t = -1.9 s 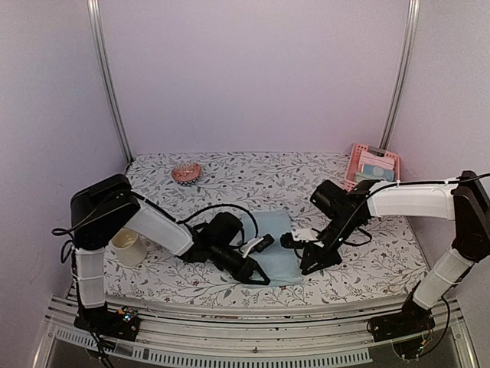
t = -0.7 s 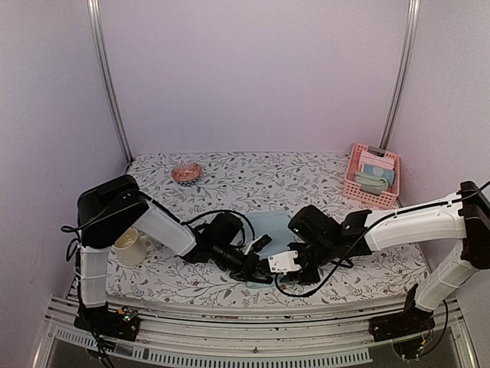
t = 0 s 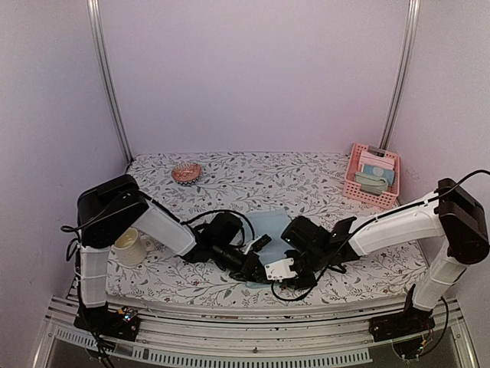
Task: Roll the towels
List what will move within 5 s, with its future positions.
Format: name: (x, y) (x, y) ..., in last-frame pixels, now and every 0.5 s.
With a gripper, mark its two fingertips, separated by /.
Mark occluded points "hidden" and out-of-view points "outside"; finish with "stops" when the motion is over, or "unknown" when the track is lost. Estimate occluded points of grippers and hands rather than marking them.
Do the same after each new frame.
robot's left gripper: (269, 281)/(269, 281) (253, 272)/(257, 272) (245, 285)/(250, 296) (274, 280)/(276, 292) (271, 274)/(274, 287) (276, 281)/(277, 290) (275, 283)/(275, 283) (274, 284)/(274, 284) (275, 277)/(275, 277) (275, 277)/(275, 277) (261, 265)/(264, 267)
robot's right gripper: (283, 285)/(281, 276) (280, 280)/(280, 278) (286, 278)/(285, 278) (288, 279)/(288, 278) (289, 282)/(289, 281) (289, 282)/(289, 282) (290, 282)/(289, 282) (304, 245)/(301, 241) (297, 282)/(294, 271) (286, 282)/(285, 271) (285, 284)/(284, 280)

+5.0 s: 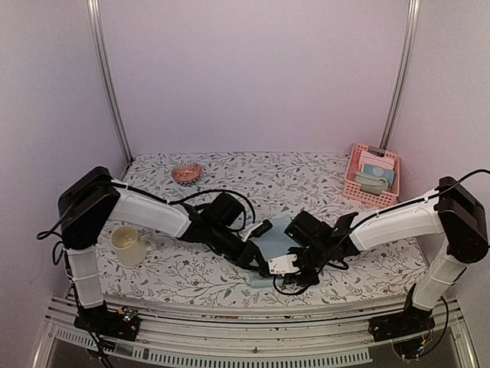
light blue towel: (274, 252) (275, 261) (279, 264) (279, 265) (279, 267) (279, 267) (277, 266) (278, 265) (279, 266) (276, 269) (274, 270)
robot's left gripper: (263, 268)/(267, 269) (240, 272)/(243, 277) (277, 282)/(279, 293) (277, 288)/(278, 296) (278, 293)/(278, 295) (276, 295)/(276, 297) (276, 288)/(276, 289) (275, 287)/(276, 287) (275, 287)/(275, 287) (251, 278)/(255, 283) (246, 292)/(250, 305)
robot's right gripper: (285, 282)/(284, 279) (285, 292)/(285, 291) (289, 294)/(289, 293) (289, 294)/(289, 293) (293, 267)/(292, 266) (287, 260)/(289, 258) (313, 220)/(312, 213) (302, 288)/(297, 270) (290, 295)/(286, 283) (286, 294)/(285, 292) (286, 288)/(285, 287)

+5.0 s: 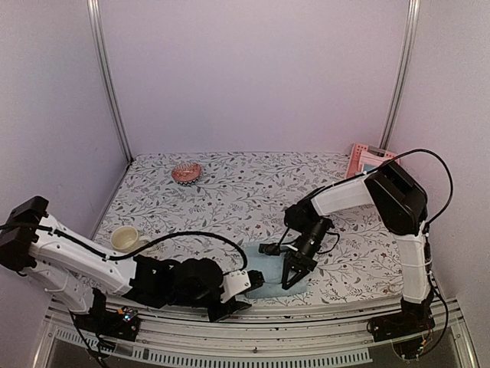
light blue towel: (274, 270) (276, 271) (279, 271) (284, 272) (284, 272) (282, 272) (281, 272) (282, 274) (283, 275) (286, 283) (286, 280)
robot's left gripper: (246, 292)/(250, 305) (267, 287)/(268, 300) (272, 290)/(272, 293) (279, 285)/(280, 286) (277, 287)/(278, 288) (274, 285)/(276, 286) (247, 263)/(252, 272) (272, 276)/(275, 295) (279, 281)/(279, 289) (282, 289)/(283, 293) (280, 280)/(281, 281)
robot's right gripper: (286, 288)/(285, 287) (286, 289)/(286, 289) (299, 252)/(295, 248) (326, 271)/(321, 258) (301, 293)/(296, 275) (293, 292)/(291, 286) (292, 286)/(291, 284) (293, 287)/(293, 287) (293, 286)/(292, 285) (308, 224)/(305, 217) (315, 285)/(310, 268)

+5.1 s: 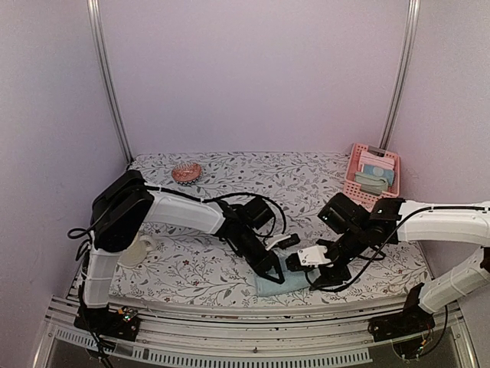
light blue towel: (286, 278) (283, 280) (276, 283) (277, 278) (279, 281) (282, 280) (284, 277) (282, 274) (280, 273) (276, 270) (268, 265)
robot's left gripper: (280, 280)/(281, 281) (278, 280)/(280, 282) (249, 258)/(254, 268) (258, 278)/(262, 295) (270, 280)/(271, 293) (272, 284)/(272, 291) (275, 277)/(276, 281) (275, 275)/(276, 277) (273, 274)/(274, 274) (271, 271)/(273, 272) (245, 247)/(253, 251)
robot's right gripper: (311, 289)/(305, 271) (293, 291)/(289, 279) (286, 287)/(284, 282) (285, 284)/(283, 282) (287, 287)/(286, 285) (299, 258)/(296, 251) (312, 245)/(311, 232) (300, 279)/(296, 261) (290, 280)/(285, 261) (283, 279)/(279, 263) (272, 274)/(269, 265)

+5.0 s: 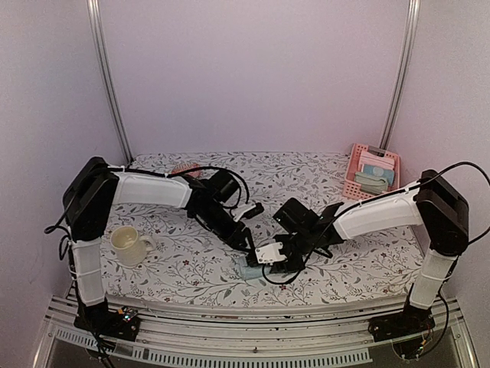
light blue towel: (268, 265) (271, 271) (270, 273) (275, 264) (310, 219) (345, 178) (373, 168) (374, 172) (372, 179) (371, 185) (370, 187)
robot's left gripper: (245, 247)/(253, 251) (223, 251)/(232, 261) (225, 240)/(234, 249) (215, 228)/(226, 237) (220, 230)/(231, 239) (229, 230)/(239, 239) (232, 233)/(242, 243) (234, 236)/(243, 245) (236, 238)/(245, 247) (238, 237)/(247, 246) (241, 236)/(251, 244)
robot's right gripper: (272, 274)/(269, 265) (276, 280)/(274, 273) (277, 284)/(272, 271) (274, 278)/(273, 271) (301, 243)/(301, 236) (347, 182)/(349, 176) (373, 174)/(376, 169) (374, 177)/(376, 172) (373, 186)/(375, 181) (370, 197)/(371, 193) (368, 202)/(370, 194)

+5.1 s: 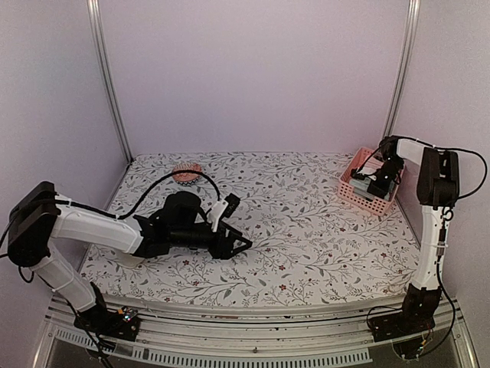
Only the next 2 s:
robot's left gripper: (242, 236)/(251, 245) (244, 238)/(253, 247) (244, 237)/(253, 246) (223, 192)/(240, 201) (179, 142)/(205, 146)
robot's right gripper: (368, 202)/(371, 194) (371, 203)/(374, 194) (375, 198)/(378, 189) (377, 152)/(385, 144) (368, 124)/(385, 115)

